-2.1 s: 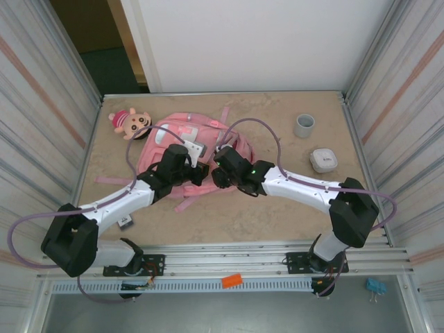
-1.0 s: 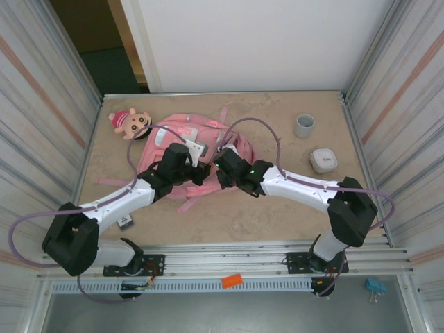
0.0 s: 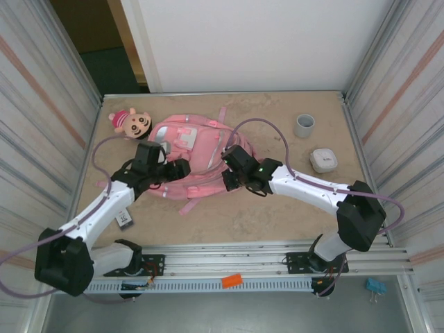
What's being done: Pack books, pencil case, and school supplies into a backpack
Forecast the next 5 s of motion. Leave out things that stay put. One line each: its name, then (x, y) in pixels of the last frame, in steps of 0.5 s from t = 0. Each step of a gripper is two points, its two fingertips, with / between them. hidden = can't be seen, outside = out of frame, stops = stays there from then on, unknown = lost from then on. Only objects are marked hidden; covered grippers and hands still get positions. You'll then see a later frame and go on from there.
pink backpack: (196, 156) (196, 157) (206, 155) (210, 154) (210, 154) (211, 155) (213, 156) (212, 157) (211, 158) (209, 159) (209, 162)
robot's left gripper: (174, 171)/(189, 167) (167, 192)/(181, 184) (168, 164)/(179, 156) (176, 171)/(182, 164) (191, 180)/(194, 177) (186, 172)/(186, 172) (175, 168)/(183, 162) (199, 169)/(204, 184) (207, 182)/(207, 190) (199, 180)/(199, 180) (194, 179)/(194, 191)
robot's right gripper: (229, 174)/(230, 173) (228, 182)/(229, 182) (213, 188)/(214, 187) (209, 187)/(210, 187) (209, 188)/(210, 188) (217, 185)/(218, 184) (224, 183)/(225, 183) (221, 186)/(222, 186) (217, 188)/(218, 187) (231, 180)/(232, 180) (228, 185)/(229, 185)

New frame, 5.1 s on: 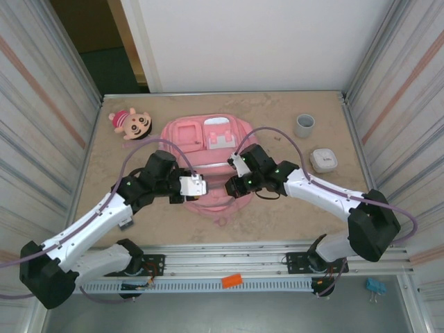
pink backpack: (209, 162) (208, 164) (207, 166) (207, 168) (206, 170) stops
robot's left gripper: (199, 179)/(200, 191) (212, 187)/(212, 191) (201, 183)/(201, 183) (216, 177)/(217, 192) (219, 183)/(219, 184) (213, 183)/(213, 184) (200, 166)/(207, 183) (164, 162)/(178, 165) (203, 174)/(210, 194) (204, 186)/(204, 187) (190, 180)/(190, 181)
robot's right gripper: (226, 187)/(227, 187) (223, 190)/(223, 190) (238, 179)/(239, 179) (228, 188)/(228, 188) (229, 184)/(230, 184) (238, 167)/(239, 167) (248, 154)/(255, 155) (232, 171)/(241, 170) (245, 166)/(254, 167) (250, 166)/(258, 165) (244, 168)/(251, 166)

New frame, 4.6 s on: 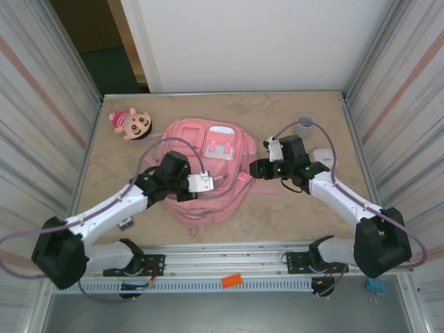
pink backpack: (207, 170) (204, 172) (200, 173) (198, 174) (198, 174) (198, 174) (198, 174) (204, 176) (212, 176) stops
robot's left gripper: (202, 184)/(202, 184) (189, 180)/(190, 181) (190, 181)/(190, 182) (190, 182)/(190, 182) (190, 181)/(190, 182) (190, 181)/(190, 181) (190, 181)/(190, 181) (191, 180)/(191, 180) (229, 166)/(234, 179) (187, 156)/(201, 164) (183, 173)/(196, 174)
robot's right gripper: (250, 166)/(259, 165) (240, 172)/(247, 169) (231, 173)/(238, 170) (233, 170)/(233, 170) (247, 159)/(247, 159) (228, 172)/(237, 168) (231, 170)/(239, 167) (242, 163)/(251, 162) (252, 156)/(262, 152) (246, 171)/(256, 167) (240, 193)/(249, 191)

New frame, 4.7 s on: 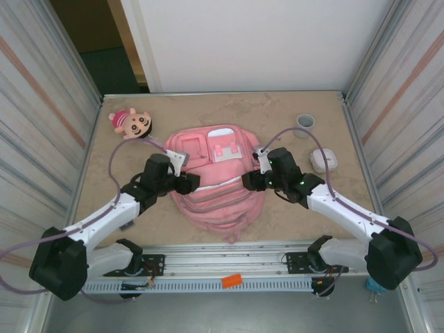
robot's left gripper: (186, 172)/(199, 177) (180, 169)/(193, 170) (180, 148)/(193, 158) (213, 181)/(215, 199) (217, 184)/(216, 204) (213, 197)/(213, 200) (211, 194)/(211, 196) (209, 190)/(209, 191) (211, 183)/(212, 186) (199, 167)/(207, 181) (198, 174)/(203, 191)
robot's right gripper: (245, 175)/(254, 172) (231, 198)/(240, 195) (237, 174)/(248, 170) (252, 164)/(264, 161) (248, 172)/(259, 168) (238, 186)/(247, 180) (235, 188)/(240, 184) (234, 189)/(235, 189) (227, 192)/(227, 191) (231, 187)/(231, 187) (233, 185)/(233, 185)

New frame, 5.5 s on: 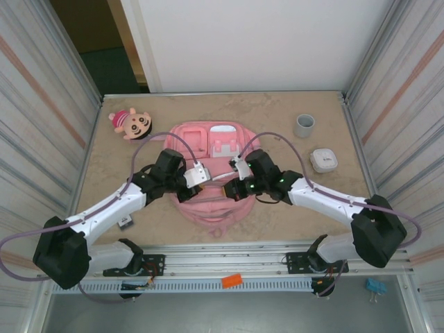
robot's left gripper: (203, 185)/(203, 185) (202, 180)/(202, 180) (200, 180)/(200, 180) (199, 179)/(199, 179) (199, 180)/(199, 180) (200, 179)/(201, 184) (193, 189)/(201, 197) (196, 192)/(206, 198) (207, 186)/(213, 190) (205, 185)/(206, 185) (188, 186)/(188, 186)
robot's right gripper: (223, 188)/(223, 188) (223, 182)/(233, 178) (228, 175)/(237, 177) (229, 170)/(237, 174) (227, 167)/(235, 172) (227, 167)/(228, 168) (222, 165)/(223, 166) (220, 164)/(221, 165) (220, 164)/(221, 165) (221, 165)/(222, 166) (239, 160)/(243, 162)

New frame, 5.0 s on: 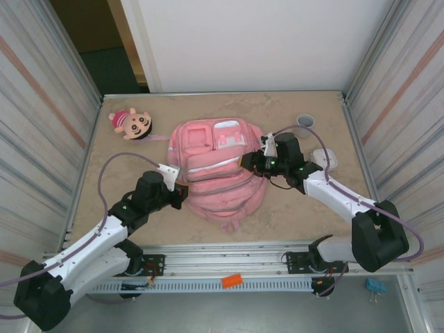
small black and white box: hidden hidden hidden hidden hidden (123, 218) (123, 219) (128, 212) (146, 198) (150, 195) (151, 194)
robot's left gripper: (188, 186)/(188, 186) (196, 185)/(196, 186) (197, 186)/(197, 186) (190, 179)/(190, 179) (174, 175)/(185, 174) (136, 194)/(149, 182) (123, 209)/(134, 194) (129, 209)/(138, 196) (141, 196)/(153, 183) (139, 198)/(157, 190) (144, 193)/(159, 189)
robot's right gripper: (240, 160)/(242, 162) (223, 176)/(232, 164) (209, 178)/(214, 165) (214, 172)/(215, 172) (217, 172)/(221, 161) (222, 167)/(230, 158) (228, 169)/(236, 161) (234, 170)/(243, 161) stops

